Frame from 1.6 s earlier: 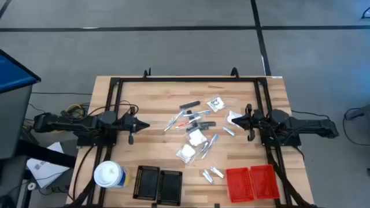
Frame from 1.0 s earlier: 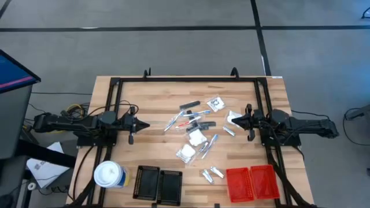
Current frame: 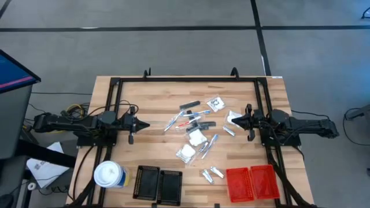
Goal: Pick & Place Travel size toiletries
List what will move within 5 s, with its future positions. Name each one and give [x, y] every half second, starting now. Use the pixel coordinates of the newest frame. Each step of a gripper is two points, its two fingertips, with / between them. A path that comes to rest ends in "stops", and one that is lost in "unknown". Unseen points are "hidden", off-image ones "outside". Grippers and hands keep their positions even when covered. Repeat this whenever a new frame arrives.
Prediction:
robot's left gripper: [150, 125]/[150, 126] [150, 125]/[150, 125] [150, 125]/[150, 125] [150, 125]/[150, 125] [137, 111]/[137, 112] [120, 116]/[119, 116] [125, 113]/[125, 114] [124, 112]/[124, 112] [149, 126]/[148, 126] [160, 131]/[160, 131] [161, 130]/[161, 130]
robot's right gripper: [231, 120]/[231, 120] [231, 120]/[231, 120] [231, 120]/[231, 120] [231, 120]/[231, 120] [231, 120]/[231, 120] [231, 124]/[231, 124] [234, 120]/[234, 120] [243, 113]/[243, 113] [243, 101]/[243, 101] [248, 98]/[248, 98] [233, 117]/[233, 117]

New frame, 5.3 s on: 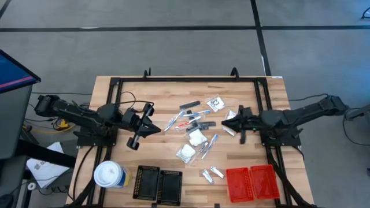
clear bag of white toiletries: [216, 104] [216, 104] [216, 104] [216, 104] [216, 104] [216, 104] [215, 103] [208, 98] [203, 94] [185, 109] [170, 116]
robot's left gripper: [161, 130]/[161, 131] [158, 130]/[158, 130] [159, 131]/[159, 131] [160, 131]/[160, 131] [160, 132]/[160, 132] [160, 131]/[160, 132] [160, 131]/[160, 132] [160, 132]/[160, 132] [168, 120]/[168, 120] [170, 115]/[170, 124] [170, 111]/[171, 121]
robot's right gripper: [220, 123]/[220, 123] [217, 124]/[217, 124] [216, 108]/[216, 108] [224, 104]/[224, 104] [221, 99]/[224, 98] [218, 104]/[225, 103] [219, 107]/[223, 106] [213, 99]/[213, 98] [206, 99]/[207, 99] [188, 111]/[188, 111] [173, 120]/[173, 120]

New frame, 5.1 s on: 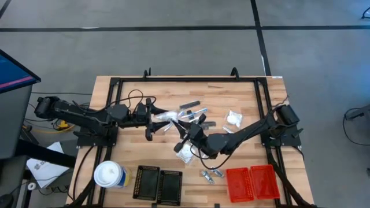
clear bag of white toiletries: [166, 117] [165, 118] [164, 125] [168, 139] [170, 142] [171, 141] [173, 143] [175, 146] stops
robot's left gripper: [170, 111]/[171, 121] [170, 120]/[170, 122] [165, 129]/[164, 130] [167, 143]/[167, 144] [171, 145]/[171, 145] [171, 143]/[171, 144] [171, 143]/[171, 144] [164, 142]/[162, 146] [167, 137]/[165, 144] [183, 135]/[180, 146] [182, 140]/[179, 149]
robot's right gripper: [174, 120]/[174, 120] [174, 120]/[174, 119] [179, 127]/[183, 121] [179, 133]/[181, 122] [175, 138]/[178, 127] [177, 142]/[180, 131] [179, 138]/[179, 137] [183, 142]/[183, 142] [184, 145]/[184, 145] stops

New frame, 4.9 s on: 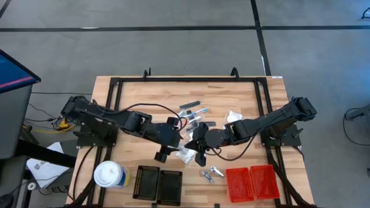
clear bag of white toiletries: [176, 146] [176, 145] [166, 154] [147, 172] stops
robot's left gripper: [183, 139]/[180, 149] [180, 143]/[179, 147] [163, 147]/[163, 147] [147, 170]/[147, 170] [148, 172]/[148, 172] [147, 171]/[147, 171] [147, 171]/[147, 171] [148, 169]/[148, 171] [148, 166]/[147, 174] [152, 150]/[151, 158] [168, 126]/[170, 132]
robot's right gripper: [185, 147]/[185, 147] [185, 146]/[185, 146] [184, 156]/[184, 149] [186, 166]/[185, 153] [186, 165]/[185, 152] [186, 165]/[185, 152] [186, 165]/[185, 152] [186, 165]/[185, 152] [186, 165]/[185, 152] [186, 165]/[186, 152] [195, 144]/[198, 132]

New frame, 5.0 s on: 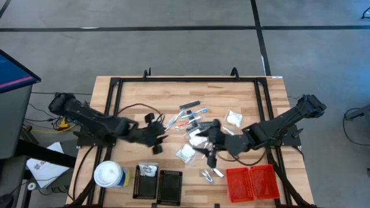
wrapped blue and white toothbrush: [174, 121] [174, 121] [174, 121] [175, 120] [175, 118] [170, 121] [165, 134] [167, 142] [168, 144] [173, 143] [179, 142]
robot's left gripper: [167, 127]/[169, 133] [171, 117]/[174, 122] [172, 116]/[175, 120] [173, 118]/[176, 123] [174, 120]/[174, 121] [175, 118]/[175, 118] [165, 137]/[165, 137] [169, 143]/[169, 144] [169, 144]/[169, 145] [172, 141]/[172, 142] [180, 143]/[180, 144]
robot's right gripper: [193, 146]/[196, 134] [210, 151]/[204, 139] [215, 154]/[207, 142] [215, 155]/[208, 143] [214, 155]/[207, 143] [210, 151]/[205, 139] [193, 145]/[190, 132] [176, 149]/[175, 136] [176, 148]/[175, 135] [175, 145]/[174, 132] [174, 144]/[174, 132]

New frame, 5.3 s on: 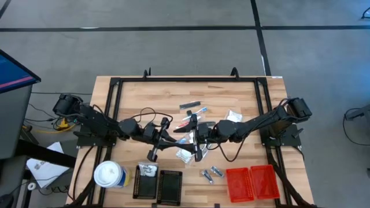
wrapped blue and white toothbrush: [179, 142] [177, 140] [176, 140] [177, 140] [179, 139] [189, 138] [201, 141] [220, 147] [241, 163] [258, 177] [260, 181]
robot's left gripper: [179, 143]/[179, 144] [177, 141]/[177, 142] [177, 142]/[177, 142] [178, 141]/[178, 141] [178, 141]/[177, 143] [175, 136]/[173, 144] [169, 135]/[168, 141] stops
robot's right gripper: [174, 144]/[174, 132] [174, 141]/[174, 138] [174, 140]/[174, 139] [174, 144]/[174, 136] [175, 140]/[174, 139] [188, 139]/[188, 138] [194, 139]/[195, 139] [221, 152]/[221, 152] [257, 181]/[257, 181] [263, 174]/[264, 173] [262, 176]/[263, 175]

